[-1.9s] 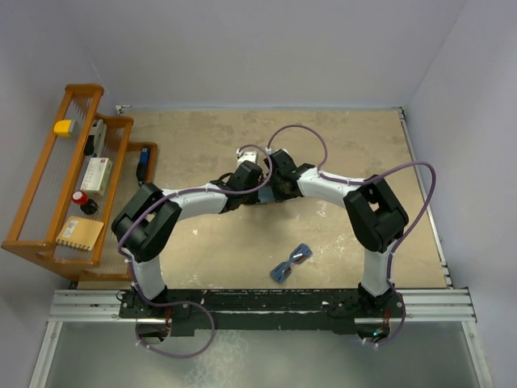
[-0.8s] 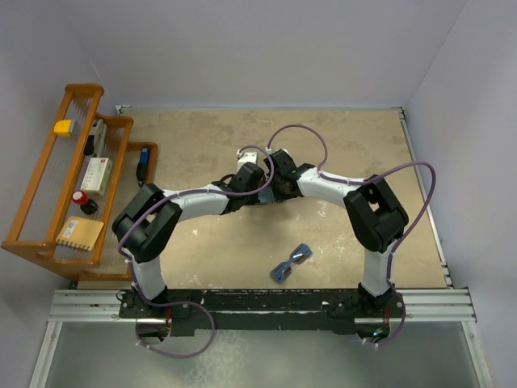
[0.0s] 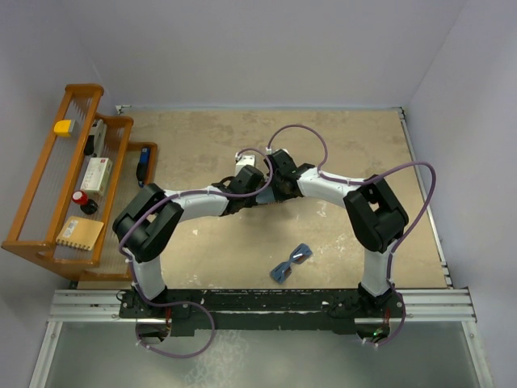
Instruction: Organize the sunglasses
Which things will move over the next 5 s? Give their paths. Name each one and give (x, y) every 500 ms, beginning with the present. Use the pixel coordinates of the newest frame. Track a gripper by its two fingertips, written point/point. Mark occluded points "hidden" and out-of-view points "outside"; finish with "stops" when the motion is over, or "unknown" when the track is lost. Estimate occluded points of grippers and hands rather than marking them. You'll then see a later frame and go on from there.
robot's left gripper: (248, 198)/(249, 198) (248, 198)/(249, 198) (248, 198)/(249, 198) (248, 198)/(249, 198) (248, 198)/(249, 198) (248, 199)/(249, 199) (248, 199)/(249, 199) (247, 199)/(248, 199) (242, 187)/(243, 187) (233, 173)/(234, 173) (244, 179)/(245, 179)
robot's right gripper: (280, 197)/(283, 196) (279, 191)/(281, 190) (274, 198)/(274, 198) (279, 198)/(279, 198) (284, 196)/(284, 196) (272, 193)/(272, 193) (266, 195)/(266, 195) stops

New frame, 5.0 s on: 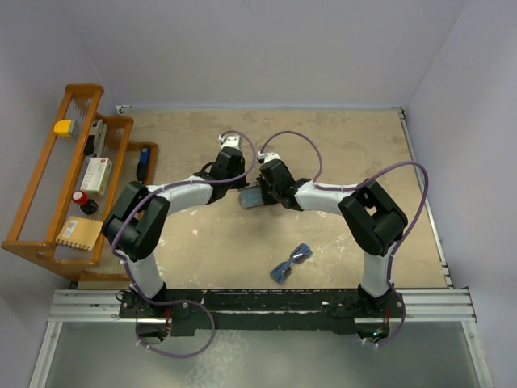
robot's left gripper: (244, 179)/(245, 179) (244, 185)/(245, 185) (244, 189)/(244, 189) (246, 190)/(247, 190) stops
robot's right gripper: (264, 198)/(264, 198) (264, 199)/(265, 198) (266, 193)/(268, 192) (268, 194)/(270, 193) (286, 208)/(288, 208) (289, 238)/(292, 238) (294, 256)/(294, 256) (300, 265)/(300, 265) (296, 265)/(296, 265) (297, 256)/(297, 256) (299, 245)/(299, 245)

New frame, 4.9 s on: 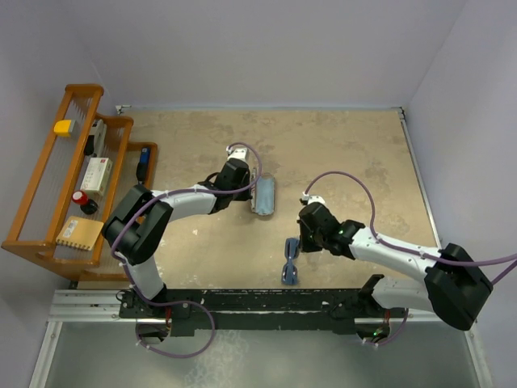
blue sunglasses: (291, 261) (291, 261) (291, 261) (291, 261) (291, 261) (291, 261) (292, 260) (286, 246) (282, 221) (273, 204) (267, 194)
robot's right gripper: (299, 245)/(299, 245) (296, 248)/(300, 248) (293, 257)/(298, 256) (289, 258)/(294, 257) (287, 258)/(292, 258) (286, 259)/(290, 259) (287, 259)/(288, 259) (282, 247)/(283, 246) (279, 220)/(280, 220) (270, 202)/(270, 202) (263, 191)/(264, 192)

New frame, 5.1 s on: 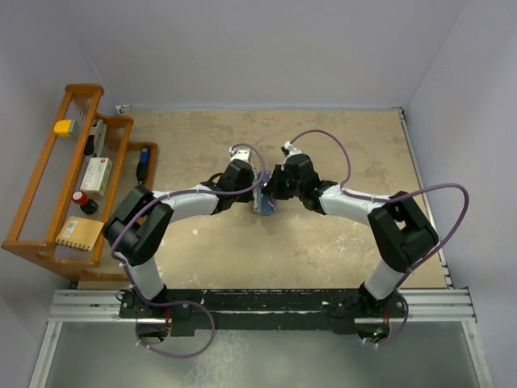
robot's right gripper: (263, 191)/(264, 191) (262, 190)/(263, 190) (261, 191)/(262, 191) (262, 190)/(263, 190) (261, 190)/(261, 190) (261, 190)/(261, 191) (260, 191)/(264, 192) (264, 186)/(269, 187) (281, 188)/(281, 188) (278, 194)/(279, 194) (277, 197)/(277, 197)

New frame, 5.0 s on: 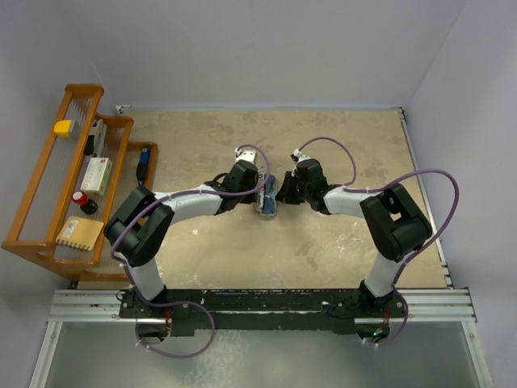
patterned glasses case with light blue interior: (266, 195) (266, 195) (266, 195) (267, 195) (267, 195) (267, 195) (268, 195) (269, 194) (277, 197) stops
robot's left gripper: (251, 194)/(252, 195) (247, 191)/(250, 192) (253, 189)/(256, 189) (258, 180)/(260, 180) (259, 185)/(262, 184) (260, 187)/(262, 187) (265, 186)/(266, 186) (271, 188)/(272, 188) (269, 195)/(271, 195) (269, 198)/(270, 198) (265, 198)/(266, 198)
robot's right gripper: (277, 197)/(277, 197) (277, 197)/(277, 197) (276, 198)/(277, 198) (276, 198)/(276, 198) (276, 198)/(276, 198) (276, 197)/(276, 197) (276, 198)/(276, 198) (276, 198)/(277, 198) (286, 193)/(286, 193) (289, 196)/(290, 197) (286, 193)/(288, 193)

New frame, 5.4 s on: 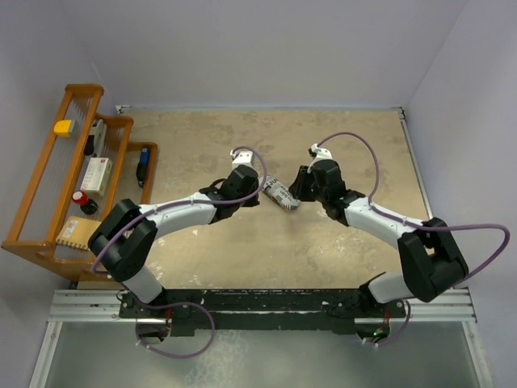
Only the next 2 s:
robot's left gripper: (253, 195)/(257, 195) (234, 192)/(249, 192) (222, 195)/(251, 194) (219, 191)/(248, 190) (214, 187)/(243, 186)
robot's right gripper: (290, 189)/(294, 189) (290, 190)/(303, 190) (283, 193)/(307, 192) (282, 197)/(305, 196) (280, 197)/(304, 195)

